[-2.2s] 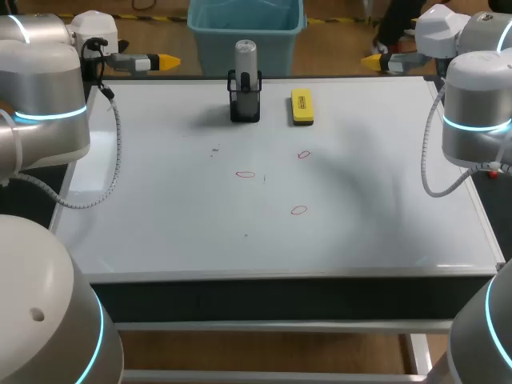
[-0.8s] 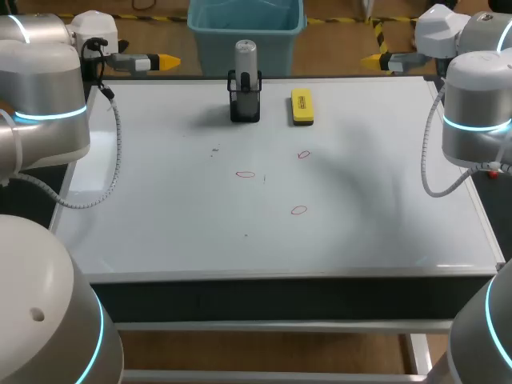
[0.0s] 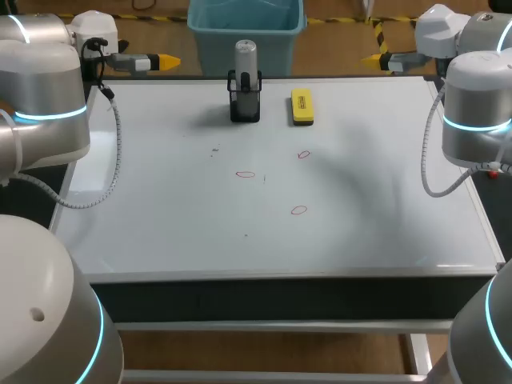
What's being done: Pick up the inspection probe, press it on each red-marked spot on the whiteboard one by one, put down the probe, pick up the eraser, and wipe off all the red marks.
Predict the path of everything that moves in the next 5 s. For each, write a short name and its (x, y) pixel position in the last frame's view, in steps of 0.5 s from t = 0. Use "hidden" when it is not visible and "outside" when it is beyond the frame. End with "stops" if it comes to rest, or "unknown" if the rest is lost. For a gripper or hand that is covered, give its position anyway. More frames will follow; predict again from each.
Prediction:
robot's left gripper: (150, 51) (150, 51) (150, 51) (150, 51) (150, 51) (150, 51) (151, 51) (179, 49) (193, 53) (219, 53) (234, 53)

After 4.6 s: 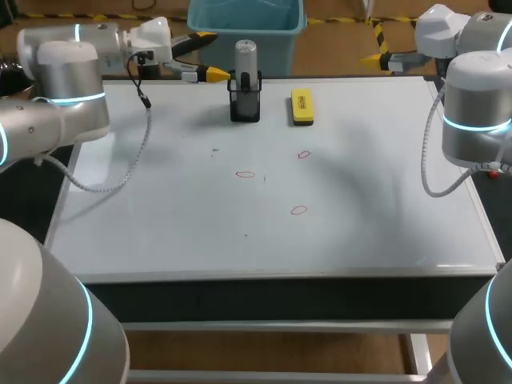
grey cylindrical inspection probe: (246, 78) (246, 78) (246, 78) (246, 78) (246, 77) (246, 73) (246, 63) (237, 42) (215, 40) (186, 63) (165, 90)
robot's left gripper: (223, 53) (238, 52) (249, 54) (254, 56) (254, 57) (254, 59) (254, 45) (249, 16) (222, 12) (193, 43) (172, 68)

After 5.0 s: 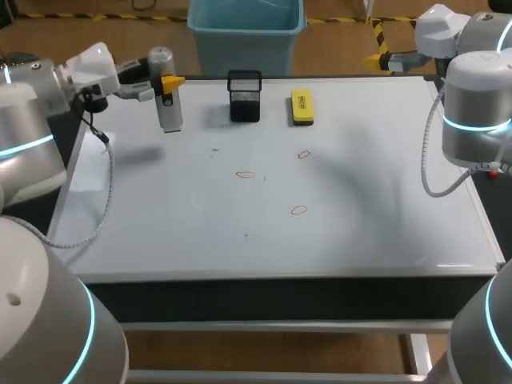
grey cylindrical inspection probe: (165, 90) (162, 100) stops
robot's left gripper: (172, 68) (166, 78) stops
robot's right gripper: (388, 43) (388, 43) (388, 43) (371, 46) (336, 49) (328, 63) (323, 79) (315, 81) (313, 86) (308, 93) (306, 102)

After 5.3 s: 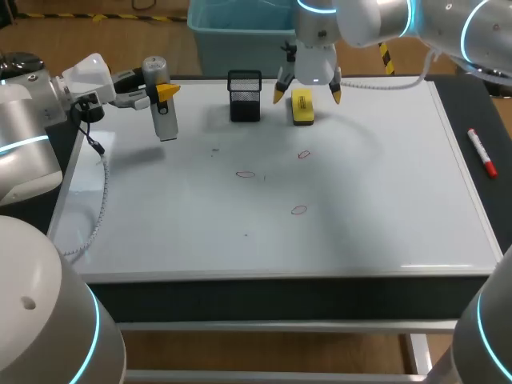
grey cylindrical inspection probe: (161, 98) (161, 98) (161, 98) (161, 98) (161, 98) (161, 98) (161, 98) (161, 98) (165, 98) (187, 100) (221, 105)
yellow whiteboard eraser: (302, 107) (302, 107) (307, 104) (331, 101) (368, 96) (392, 95) (398, 99) (402, 101) stops
robot's left gripper: (166, 77) (166, 77) (166, 77) (166, 77) (166, 77) (166, 77) (166, 77) (166, 77) (166, 77) (196, 78) (234, 81)
robot's right gripper: (307, 103) (307, 107) (308, 107) (326, 94) (371, 90) (397, 98) (399, 102) stops

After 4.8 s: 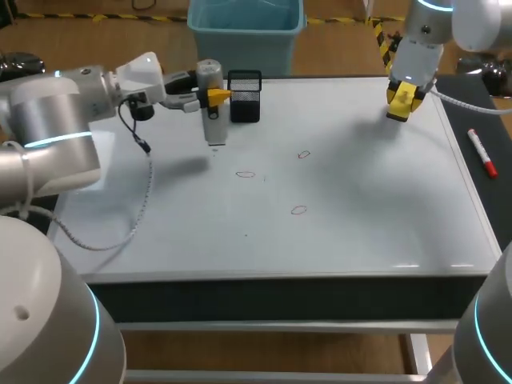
grey cylindrical inspection probe: (212, 102) (235, 108) (244, 118) (242, 133) (242, 137) (242, 136) (222, 119) (193, 99) (163, 85) (149, 79) (145, 78)
robot's left gripper: (220, 81) (249, 87) (253, 100) (251, 114) (251, 118) (251, 117) (236, 102) (200, 76) (169, 64) (151, 58) (151, 58)

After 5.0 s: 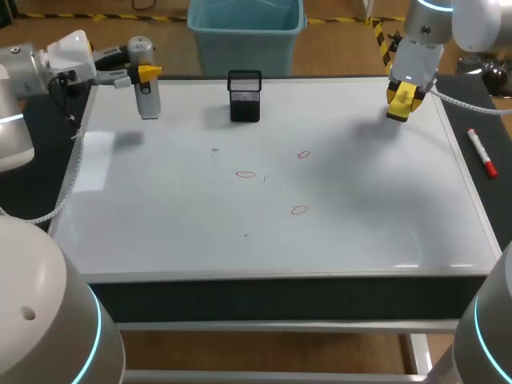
yellow whiteboard eraser: (402, 102) (361, 125) (316, 146) (272, 158) (248, 164) (241, 168) (247, 166) (262, 162) (277, 142) (327, 114) (375, 111)
robot's right gripper: (403, 104) (371, 120) (315, 149) (271, 159) (247, 164) (241, 170) (248, 169) (263, 166) (278, 145) (329, 117) (382, 111)

